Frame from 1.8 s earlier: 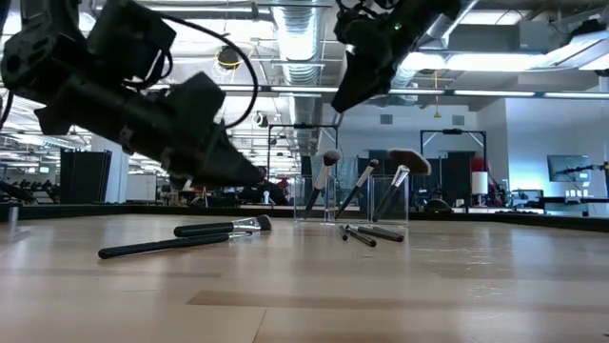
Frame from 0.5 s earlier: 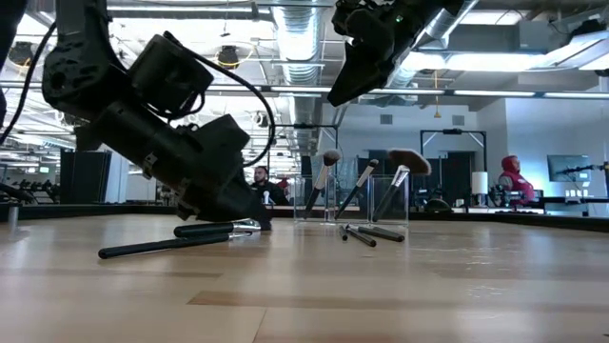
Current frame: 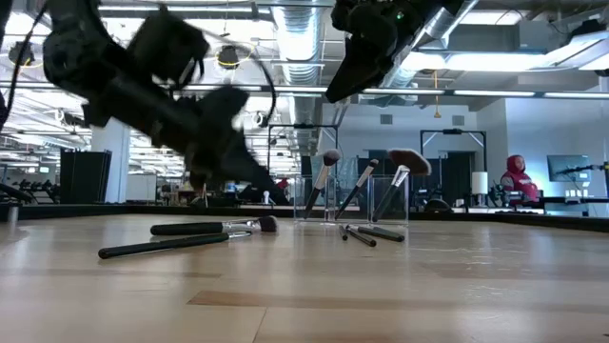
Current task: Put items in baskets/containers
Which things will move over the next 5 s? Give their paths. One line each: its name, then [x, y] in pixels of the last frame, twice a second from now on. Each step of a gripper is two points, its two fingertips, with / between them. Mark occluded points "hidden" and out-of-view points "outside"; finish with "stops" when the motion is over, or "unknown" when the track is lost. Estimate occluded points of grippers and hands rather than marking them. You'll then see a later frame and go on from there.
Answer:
thick black makeup brush: [214, 227] [214, 227] [215, 227] [215, 225] [217, 154] [224, 39] [239, 31] [239, 33] [242, 28] [252, 37] [255, 47]
robot's left gripper: [275, 179]/[275, 179] [250, 186]/[252, 183] [248, 223]/[254, 220] [257, 237]/[261, 237] [265, 158]/[266, 157] outside [277, 1]/outside outside outside [289, 3]/[289, 1] [290, 12]/[290, 9]
robot's right gripper: [326, 95]/[327, 99] [326, 83]/[325, 88] [326, 88]/[325, 92] [323, 89]/[324, 93] [322, 79]/[322, 85] [337, 8]/[331, 16] [273, 20]/[272, 30] [258, 7]/[257, 18] [258, 10]/[258, 21] [259, 17]/[259, 25] [259, 32]/[259, 34]

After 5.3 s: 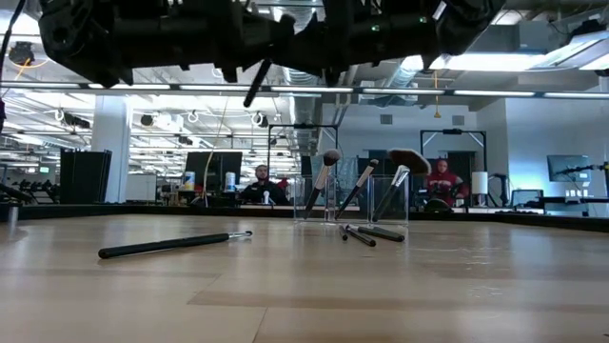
thick black makeup brush: [266, 62] [335, 65] [382, 141] [387, 162] [382, 187] stops
long fine-tipped makeup brush: [175, 244] [175, 244] [175, 244] [175, 244] [175, 244] [175, 244] [175, 244] [176, 239] [185, 231] [203, 216] [215, 197]
robot's left gripper: [291, 41]/[294, 34] [286, 53]/[293, 43] [287, 63]/[294, 54] [291, 61]/[295, 50] [253, 157]/[256, 143] [244, 218]/[249, 210] [240, 190]/[244, 186] [232, 238]/[239, 241] [236, 244]/[236, 245] [258, 207]/[259, 207] [265, 187]/[265, 187]
robot's right gripper: [268, 54]/[268, 56] [332, 66]/[333, 67] [377, 137]/[378, 137] [381, 160]/[384, 160] [370, 165]/[378, 165] [360, 80]/[366, 85] [356, 60]/[360, 66] [356, 61]/[360, 67] [356, 62]/[360, 67] [318, 98]/[318, 105] [298, 163]/[303, 176]

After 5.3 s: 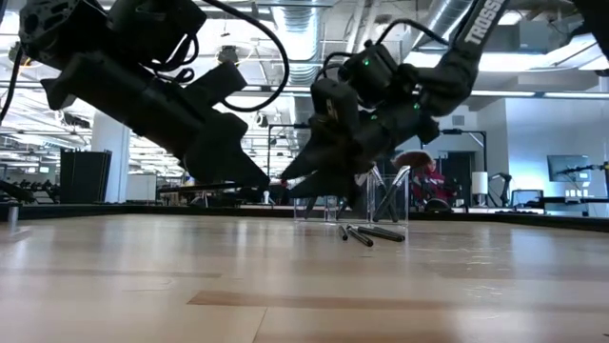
long fine-tipped makeup brush: [223, 186] [225, 182] [235, 179] [240, 184] [243, 181] [258, 141] [295, 148] [326, 166] [319, 176] [316, 181] [316, 181]
robot's left gripper: [266, 180]/[267, 181] [270, 176]/[270, 176] [273, 161]/[273, 162] [271, 158]/[271, 158] [271, 161]/[271, 161] [270, 87]/[271, 87] [267, 64]/[268, 64] [274, 96]/[274, 96] [274, 97]/[274, 97] [269, 110]/[269, 110] [261, 124]/[263, 122]
robot's right gripper: [280, 177]/[285, 193] [269, 164]/[273, 178] [267, 155]/[269, 165] [268, 154]/[269, 164] [271, 167]/[271, 168] [289, 144]/[289, 144] [358, 88]/[358, 88] [343, 129]/[343, 129] [334, 143]/[335, 143] [364, 91]/[367, 96] [376, 175]/[386, 176]

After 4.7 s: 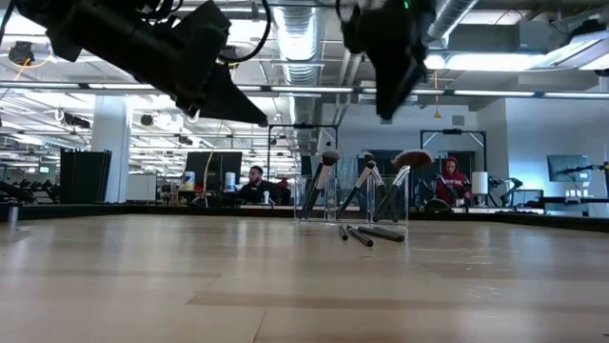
thin black makeup brush: [383, 232] [381, 232] [393, 231] [413, 228] [409, 226] [416, 232] stops
robot's left gripper: [263, 120]/[264, 119] [258, 126]/[260, 125] [258, 126]/[259, 124] [258, 126]/[260, 124] [277, 173]/[279, 169] [281, 192]/[286, 186] [284, 186]/[289, 179] [286, 183]/[291, 175] [288, 180]/[293, 172] stops
robot's right gripper: [380, 117]/[385, 121] [367, 194]/[378, 195] [369, 235]/[376, 234] [379, 226]/[380, 226] [332, 159]/[332, 159] [412, 164]/[413, 163] [437, 137]/[439, 137] [418, 187]/[423, 190] [414, 228]/[424, 229] [408, 222]/[417, 223] [383, 192]/[392, 194]

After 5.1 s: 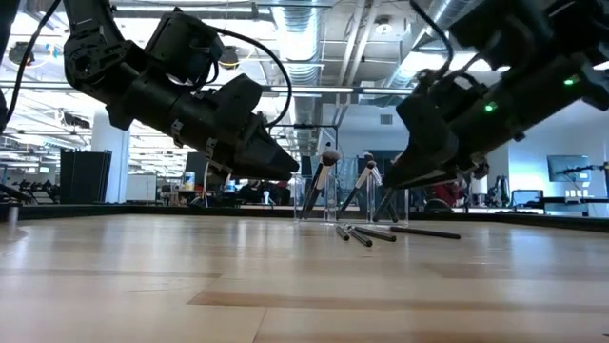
thin black makeup brush: [418, 232] [418, 232] [407, 232] [405, 231] [383, 157] [362, 119] [349, 99] [350, 114] [351, 130] [338, 157] [333, 178]
robot's left gripper: [290, 177]/[297, 169] [293, 174]/[297, 166] [293, 173]/[298, 165] [295, 170]/[295, 158] [297, 169]/[298, 158] [316, 103]/[317, 89] [318, 89]/[318, 78] [319, 82]/[319, 81] [346, 108]/[346, 108] [330, 135]/[331, 135] [330, 136]/[333, 136]
robot's right gripper: [384, 185]/[393, 187] [414, 225]/[423, 224] [422, 247]/[431, 244] [413, 236]/[413, 236] [363, 158]/[363, 159] [341, 94]/[341, 95] [339, 92]/[340, 92] [341, 81]/[344, 87] outside [421, 2]/[427, 5] [417, 7]/[424, 10]

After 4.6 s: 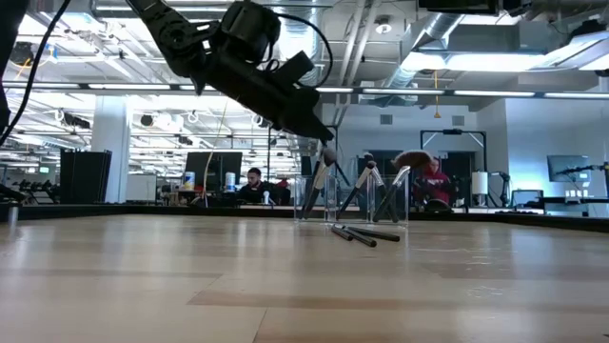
thin black makeup brush: [335, 163] [333, 182] stops
thin black makeup brush: [369, 233] [369, 233] [369, 233] [369, 233] [370, 233] [373, 233] [371, 233] [388, 233] [388, 228] [366, 206] [352, 150]
small black makeup brush: [340, 232] [340, 232] [340, 232] [340, 232] [340, 232] [340, 232] [340, 232] [337, 232] [333, 232] [321, 232] [319, 232]
robot's left gripper: [329, 136]/[330, 137] [331, 135]/[335, 135] [310, 110]/[313, 111] [252, 133]/[253, 133] [241, 142]/[242, 142] [243, 139]/[245, 139] [245, 137]/[246, 136] [245, 137]/[247, 136] [246, 136]/[247, 135] [268, 114]/[262, 107] [299, 139]/[296, 131]
robot's right gripper: [420, 2]/[427, 6] [410, 10]/[417, 13] [363, 124]/[370, 128] [344, 208]/[354, 207] [359, 229]/[369, 229] [358, 193]/[368, 193] [361, 233]/[372, 233] [371, 237]/[380, 235] [386, 252]/[391, 250] [367, 223]/[367, 223] [330, 120]/[331, 120]

